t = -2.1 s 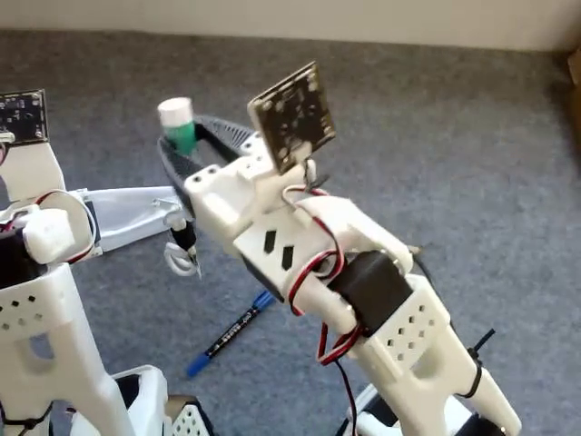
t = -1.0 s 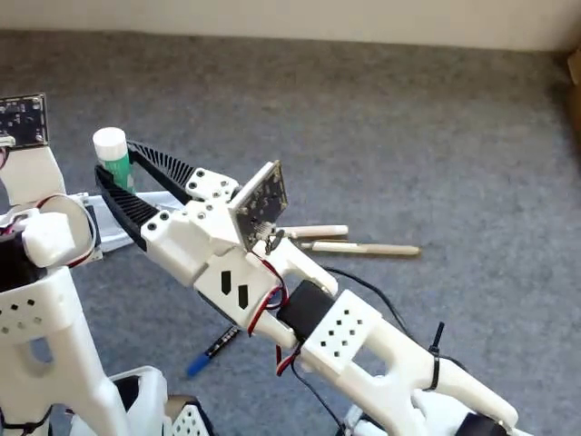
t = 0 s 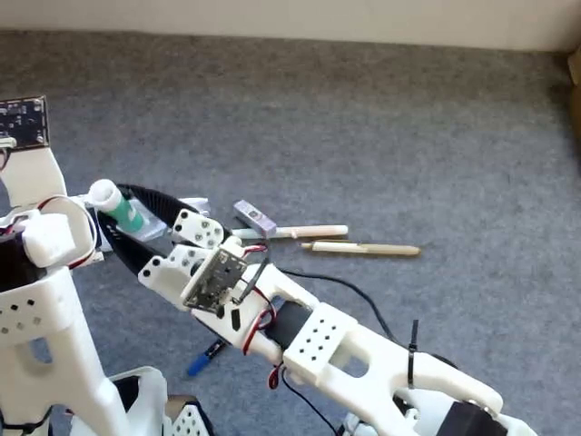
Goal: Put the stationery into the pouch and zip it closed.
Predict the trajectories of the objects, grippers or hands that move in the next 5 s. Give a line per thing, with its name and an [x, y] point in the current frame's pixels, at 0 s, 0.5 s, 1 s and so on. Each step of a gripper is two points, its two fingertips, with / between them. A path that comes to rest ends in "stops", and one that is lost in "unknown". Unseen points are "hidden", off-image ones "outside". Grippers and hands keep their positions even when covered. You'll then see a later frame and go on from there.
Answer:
green glue stick with white cap: [116, 206] [116, 208] hidden [127, 228] stops
right gripper: [99, 213]/[121, 188] [100, 217]/[122, 188] [128, 185]/[155, 158] [173, 146]/[207, 126] [203, 128]/[241, 113] [217, 163]/[251, 149] [232, 206]/[260, 191] [243, 227]/[265, 213] [245, 225]/[261, 214] [236, 205]/[252, 195] [225, 173]/[243, 163]

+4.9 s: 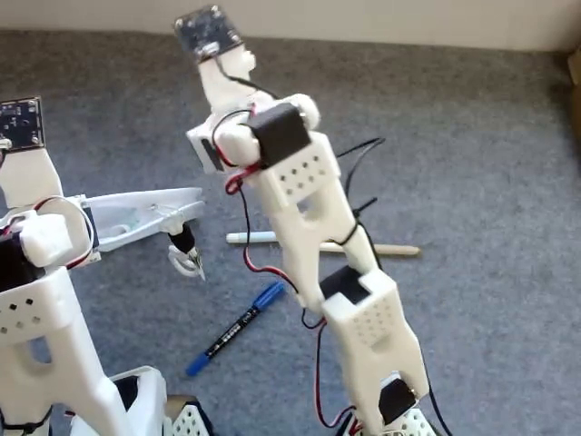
lilac eraser: hidden [231, 159] [222, 147] [219, 140] [205, 138] [157, 163] [121, 178] [109, 180] [115, 194] [118, 203] [116, 205]
right gripper: [227, 178]/[245, 167] [216, 155]/[237, 144] [202, 141]/[226, 130] [197, 128]/[223, 118] [185, 125]/[210, 111] [141, 158]/[164, 139] [106, 177]/[127, 156] [93, 177]/[113, 157] [97, 192]/[115, 173] [101, 201]/[118, 183] [106, 209]/[129, 182]

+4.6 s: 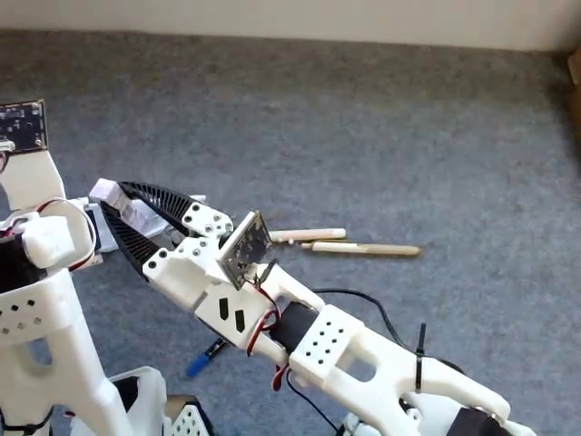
lilac eraser: [119, 204] [116, 205] [112, 205] [110, 205] [108, 205] [106, 205] hidden hidden hidden hidden hidden
translucent white zip pouch: [134, 223] [134, 222] [134, 222] [134, 221] [134, 221] [133, 221] [133, 220] [133, 220] [127, 218] [119, 215] [113, 213]
left gripper: [73, 236]/[78, 232] [73, 236]/[78, 232] [73, 236]/[78, 232] [73, 236]/[78, 232] [73, 236]/[78, 232] [73, 236]/[78, 232] [73, 237]/[78, 232] [73, 237]/[78, 232] [67, 237]/[72, 232] [60, 237]/[65, 232] [54, 237]/[60, 232]
right gripper: [102, 203]/[119, 184] [107, 210]/[132, 181] [112, 217]/[144, 178] [116, 217]/[151, 174] [121, 215]/[156, 171] [130, 209]/[165, 165] [155, 187]/[191, 149] [180, 164]/[217, 132] [208, 168]/[243, 142] [237, 178]/[270, 157] [260, 191]/[289, 174]

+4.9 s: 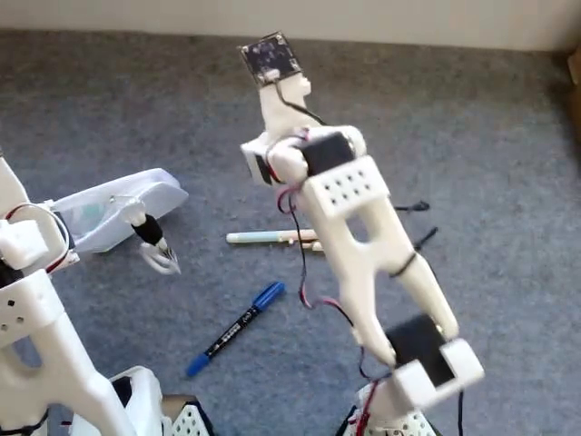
pastel blue and pink pen: [286, 236] [286, 235] [285, 233] [285, 232] [285, 233] [285, 234] [285, 235] [283, 237] [285, 236] [285, 209] [283, 182]
cream and tan pen: [361, 248] [361, 248] [361, 248] [361, 248] [361, 248] [361, 248] [365, 258] [373, 282] [379, 302] stops
translucent white zip pouch: [113, 213] [113, 213] [113, 213] [113, 213] [113, 213] [113, 213] [113, 213] [113, 213] [113, 213] [115, 213] [142, 208]
left gripper: [54, 237]/[60, 232] [54, 237]/[60, 232] [54, 237]/[60, 232] [54, 237]/[60, 232] [54, 237]/[60, 232] [54, 237]/[60, 232] [54, 237]/[60, 232] [54, 238]/[59, 232] [54, 238]/[59, 233] [57, 236]/[62, 230] [85, 223]/[90, 218]
right gripper: [261, 186]/[290, 170] [258, 208]/[281, 189] [256, 230]/[272, 208] [254, 248]/[264, 224] [255, 245]/[262, 227] [253, 242]/[260, 229] [253, 237]/[259, 228] [255, 231]/[261, 222] [256, 220]/[264, 211] [250, 174]/[260, 166] [251, 139]/[268, 132]

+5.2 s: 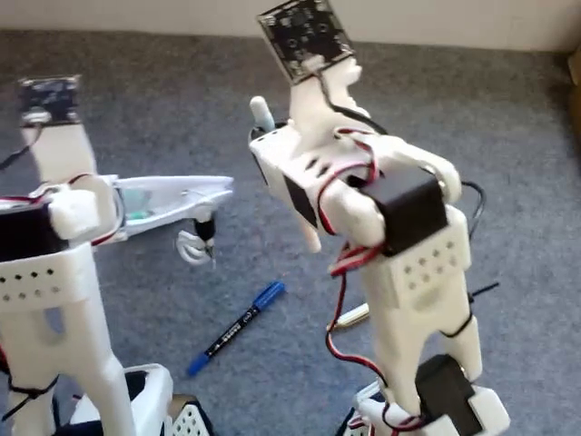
pastel blue and pink pen: [285, 174] [275, 171] [265, 168] [251, 150] [236, 130] [211, 141] [196, 157] [193, 165] [190, 173] hidden hidden
translucent white zip pouch: [160, 204] [180, 199] [200, 194] [209, 192] stops
left gripper: [102, 215]/[107, 211] [121, 205]/[126, 201] [139, 195]/[145, 190] [149, 192]/[154, 188] stops
right gripper: [255, 131]/[275, 124] [252, 127]/[276, 121] [250, 124]/[277, 118] [241, 116]/[272, 110] [230, 107]/[263, 102] [202, 126]/[234, 118] [182, 146]/[211, 136] [176, 154]/[202, 144] [170, 161]/[193, 152] [174, 165]/[199, 150] [184, 166]/[216, 140]

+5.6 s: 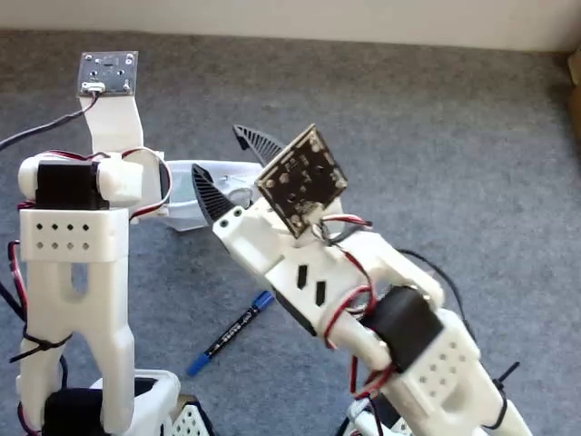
cream and tan pen: hidden hidden hidden [379, 302] [379, 302] [379, 302] [380, 301] [380, 291] [377, 271] [379, 267] [349, 272]
right gripper: [196, 167]/[235, 128] [272, 194]/[306, 177] [347, 222]/[377, 227] [394, 239]/[421, 259] [396, 245]/[424, 270] [400, 255]/[426, 282] [405, 264]/[424, 285] [407, 257]/[419, 269] [404, 235]/[415, 245] [402, 227]/[413, 236] [365, 223]/[377, 229]

